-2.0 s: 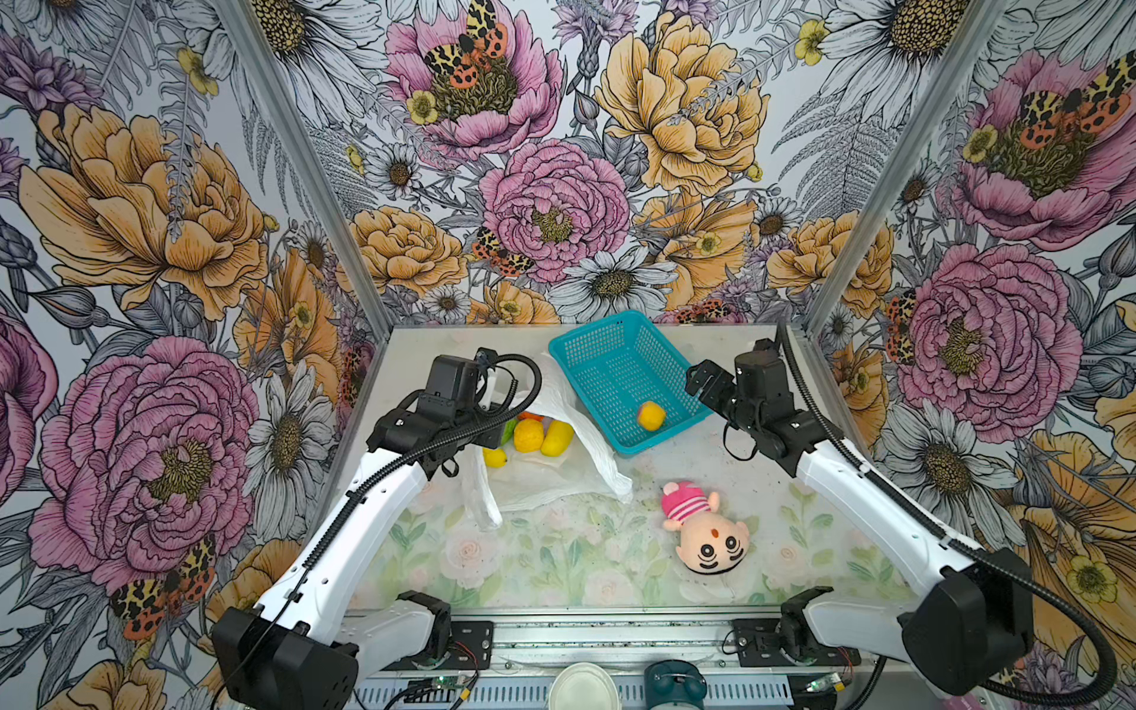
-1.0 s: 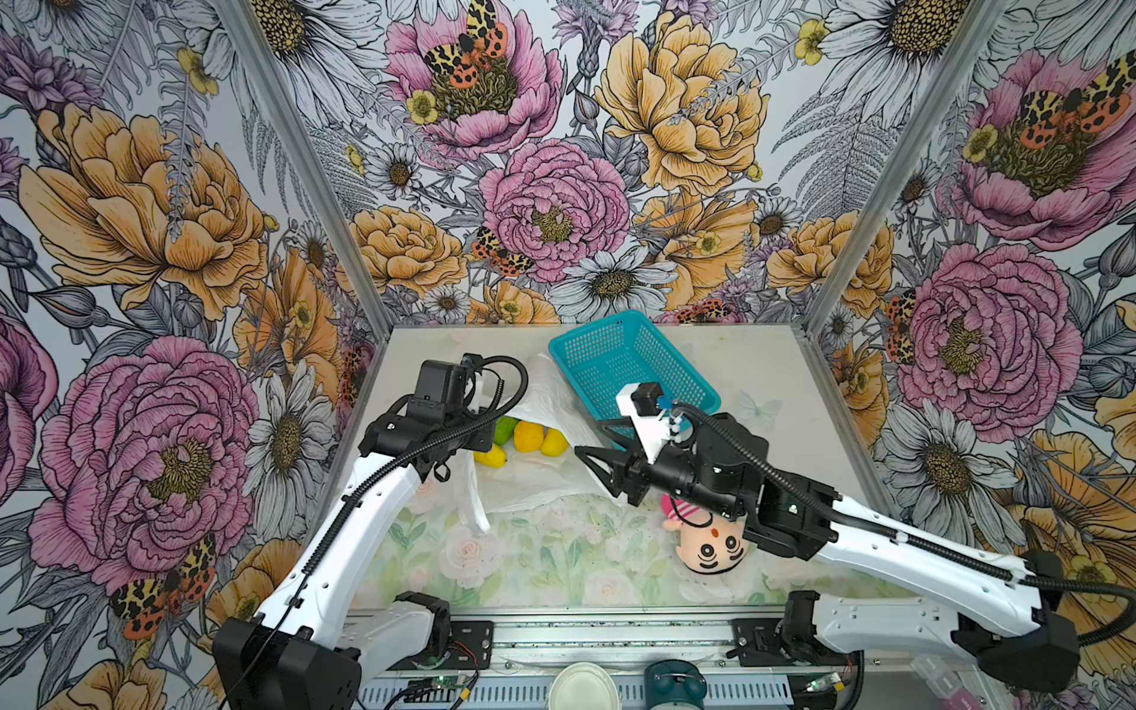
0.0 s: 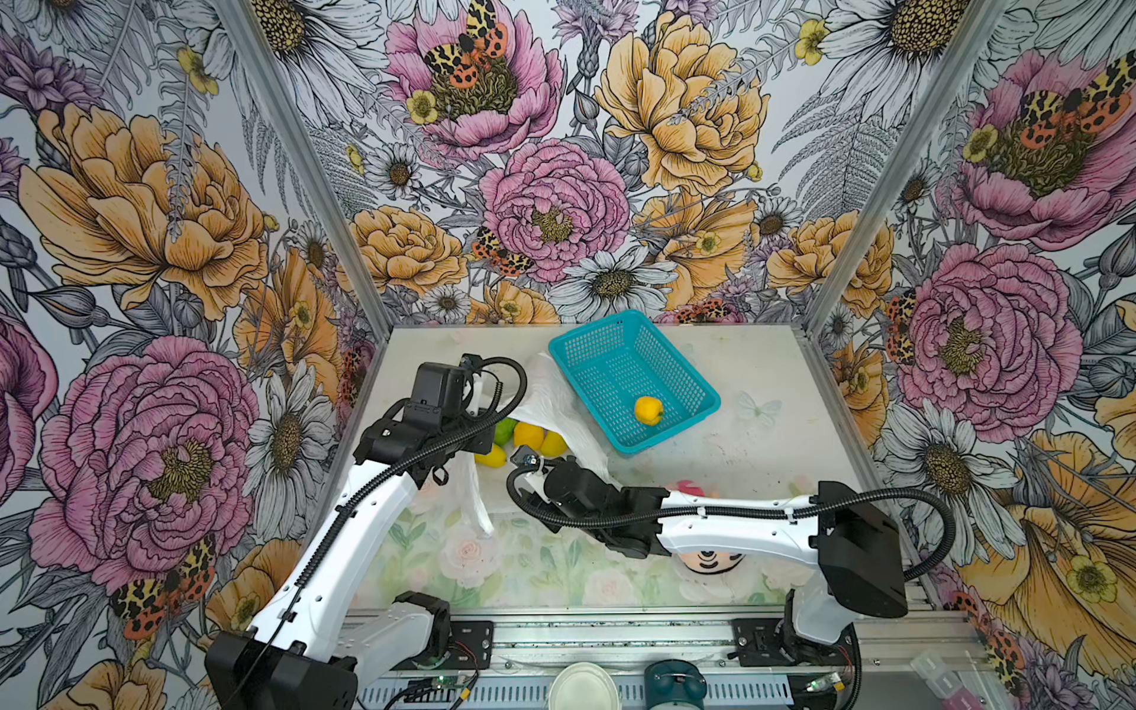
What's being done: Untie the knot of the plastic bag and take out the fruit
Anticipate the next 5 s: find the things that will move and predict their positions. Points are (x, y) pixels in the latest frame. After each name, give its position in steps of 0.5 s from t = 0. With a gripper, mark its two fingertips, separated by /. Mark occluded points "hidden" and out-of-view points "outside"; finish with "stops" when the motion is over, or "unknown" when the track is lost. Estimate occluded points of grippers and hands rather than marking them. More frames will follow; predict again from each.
round yellow-orange fruit: (527, 435) hidden hidden hidden hidden hidden hidden (547, 454) (588, 430) (631, 401) (659, 389)
robot's right gripper: (522, 489)/(539, 468) (519, 479)/(540, 457) (511, 458)/(546, 438) (511, 445)/(548, 429) (522, 437)/(546, 427) (520, 452)/(545, 440) (519, 471)/(547, 459) (529, 462)/(558, 449) (588, 421)/(613, 415) (596, 408)/(619, 406) (645, 387)/(668, 390)

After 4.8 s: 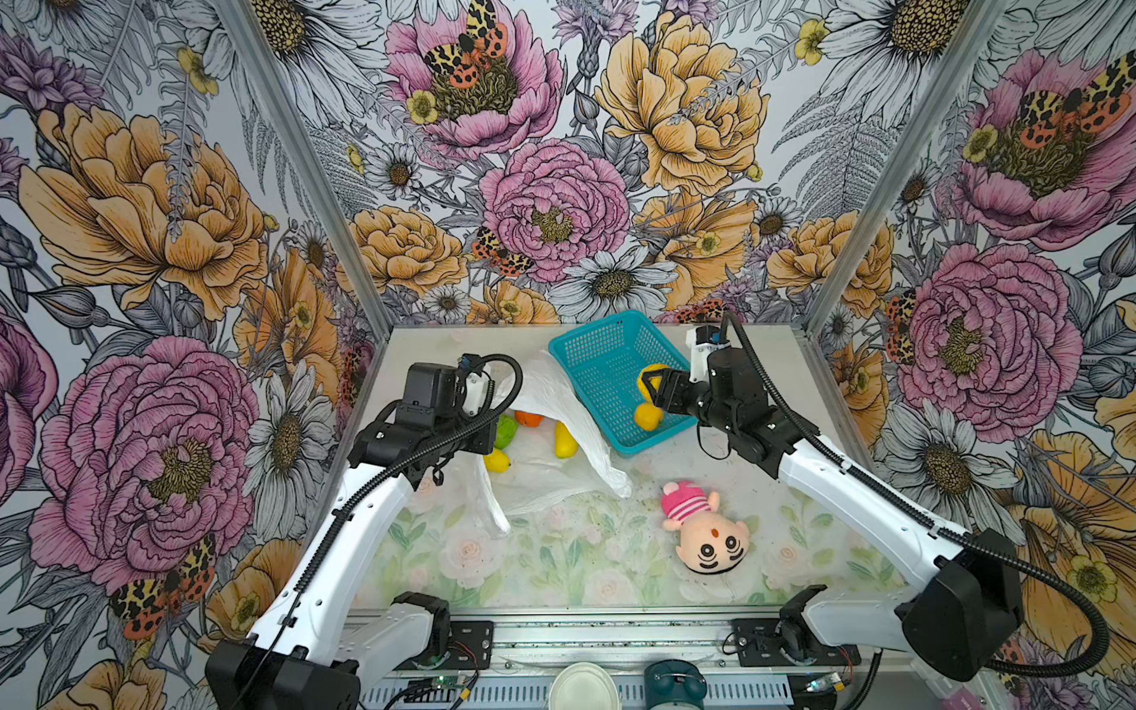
yellow lemon: (648, 417) (648, 417) (648, 417) (648, 417) (630, 425) stops
round yellow-orange fruit: (657, 383) (662, 399) hidden (673, 408) stops
robot's right gripper: (642, 378)/(665, 382) (642, 397)/(666, 399) (665, 397)/(689, 400) (665, 394)/(691, 398) (660, 393)/(690, 398) (656, 387)/(689, 389) (587, 479)/(614, 444) (534, 498)/(552, 468) (529, 481)/(543, 459) (503, 484)/(518, 465) (480, 475)/(503, 450)

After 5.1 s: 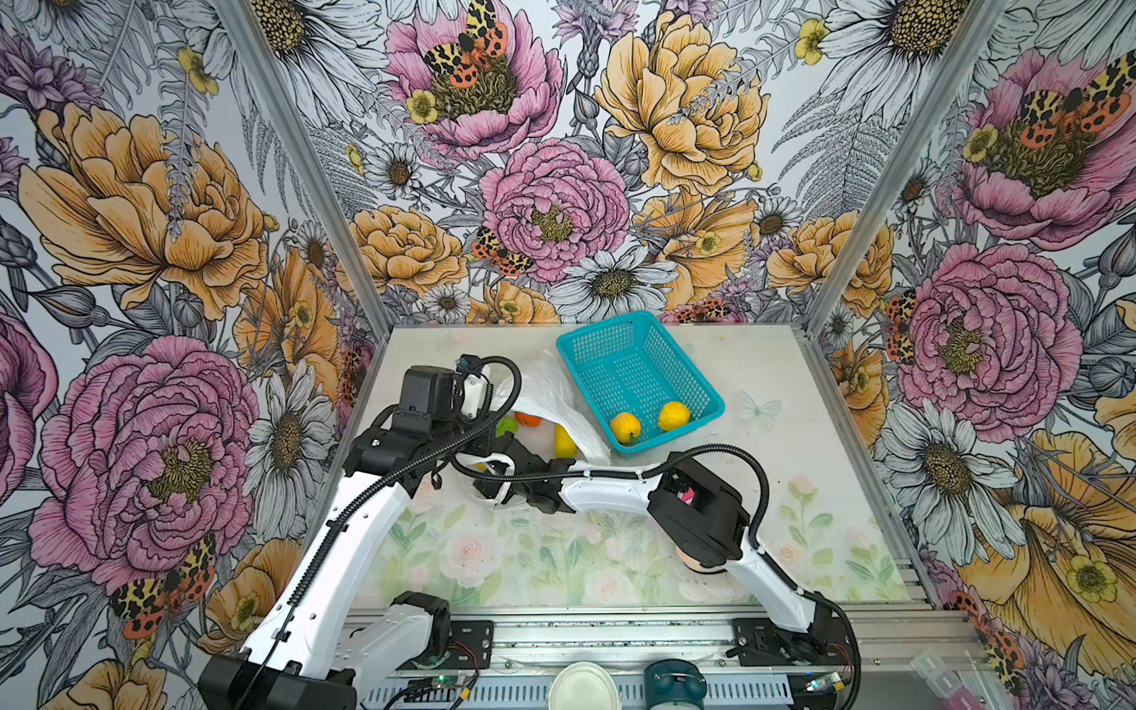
long yellow fruit: (483, 461) hidden (497, 458) (507, 452) (525, 451) (583, 411) (651, 362) (647, 372) (643, 383) (638, 390) (631, 393)
robot's right gripper: (479, 477)/(503, 451) (481, 464)/(500, 447) (502, 470)/(512, 460) (511, 465)/(522, 454) (530, 479)/(542, 463) (596, 439)/(609, 427) (645, 381)/(660, 378) (617, 378)/(630, 376) (638, 392)/(649, 392) (631, 396)/(656, 399) (637, 383)/(669, 385)

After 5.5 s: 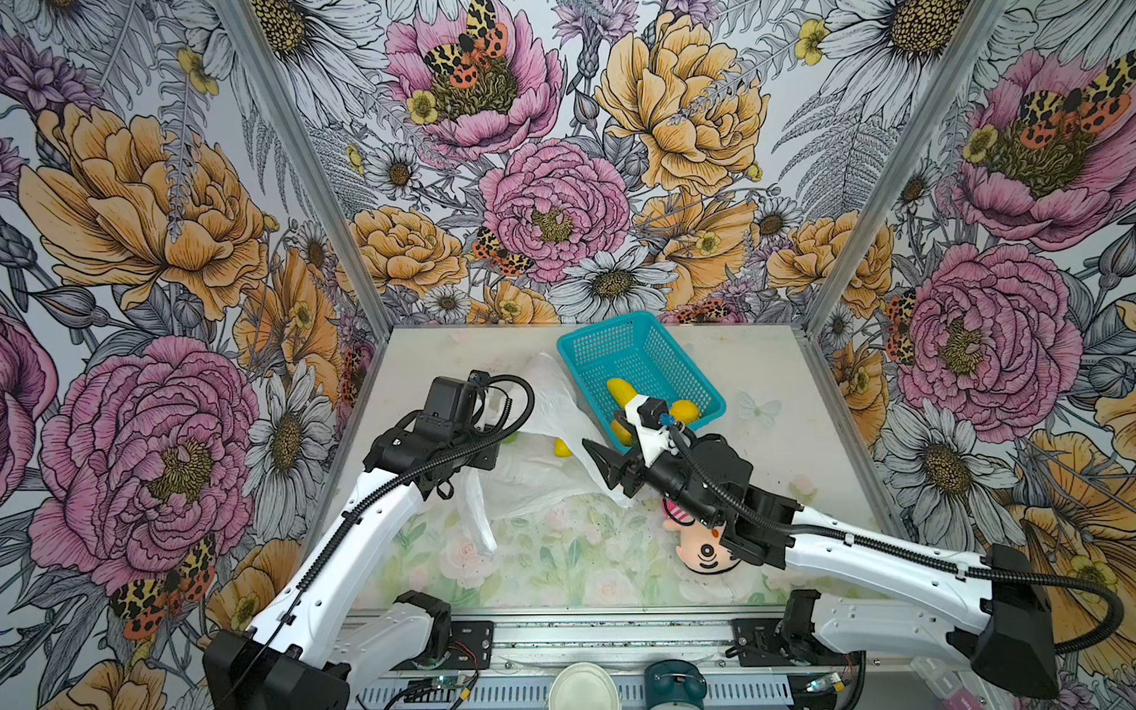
yellow mango: (563, 440) (563, 440) (563, 440) (563, 440) (563, 440) hidden hidden hidden (529, 463) (561, 476) (724, 391)
robot's right gripper: (585, 439)/(614, 414) (523, 493)/(543, 461) (505, 472)/(527, 446) (516, 452)/(545, 436) (533, 441)/(568, 432) (551, 442)/(584, 436) (563, 437)/(581, 434) (562, 446)/(576, 442) (529, 479)/(541, 470) (551, 489)/(564, 476) (731, 388)/(744, 388)

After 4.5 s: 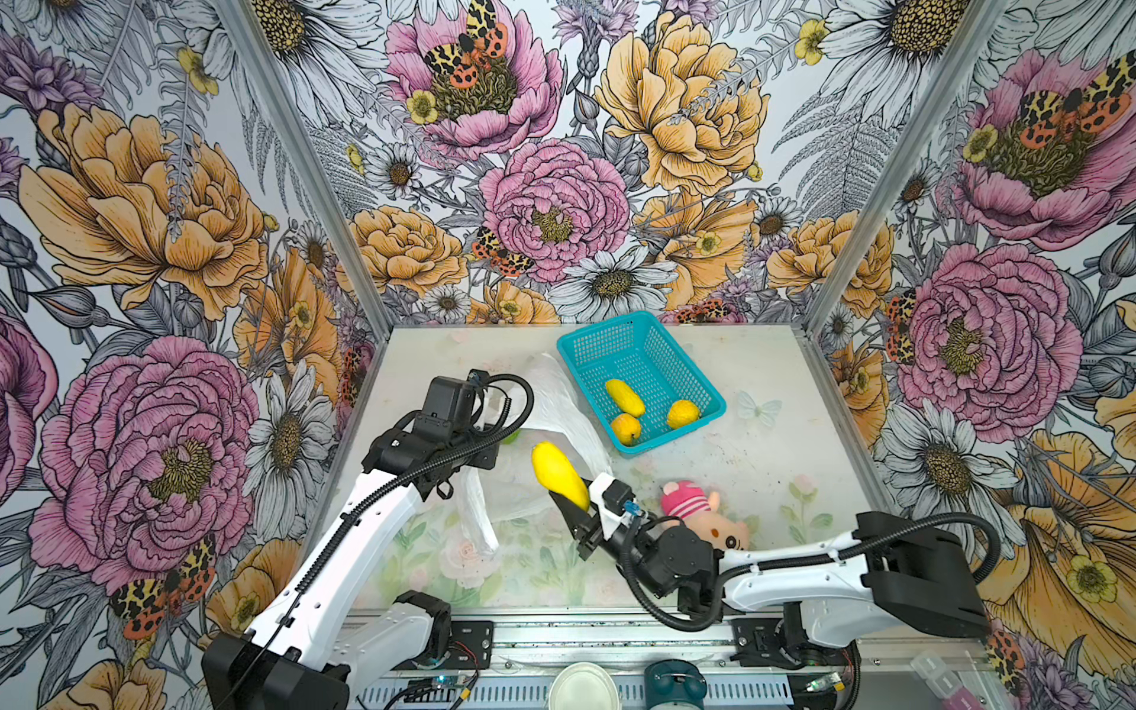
yellow mango: (561, 476) (724, 391) (689, 365) (663, 379) (655, 393) (653, 403) stops
robot's right gripper: (552, 489)/(565, 476) (731, 388)/(744, 388) (664, 354)/(676, 357) (655, 384)/(665, 389) (648, 393)/(660, 399) (642, 390)/(667, 402) (654, 383)/(684, 388) (593, 467)/(620, 429) (510, 506)/(538, 463) (508, 501)/(538, 468) (498, 463)/(532, 441)

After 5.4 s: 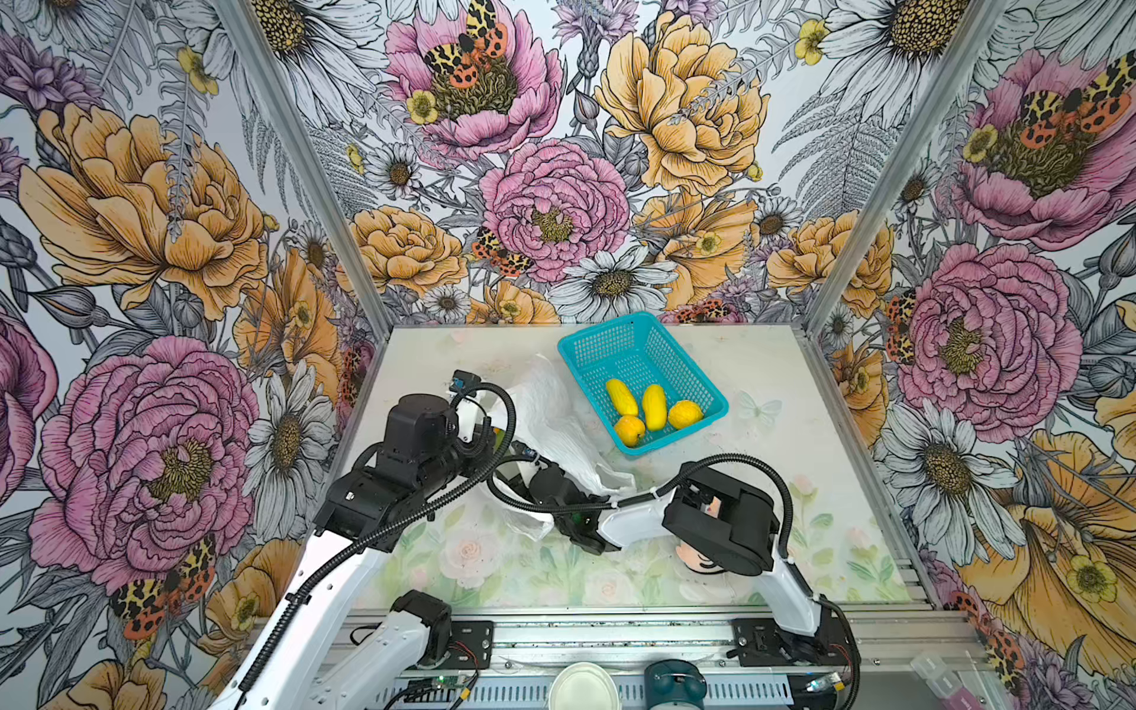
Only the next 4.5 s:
green fruit: (499, 438) hidden hidden (515, 442) (529, 458) (565, 464) (654, 425) (672, 378) hidden hidden
robot's right gripper: (497, 470)/(531, 448) (488, 453)/(525, 436) (503, 448)/(523, 439) (515, 454)/(535, 444) (516, 463)/(536, 452) (526, 475)/(547, 457) (637, 415)/(662, 408) (658, 373)/(682, 375) (641, 390)/(662, 394) (630, 403)/(650, 409)

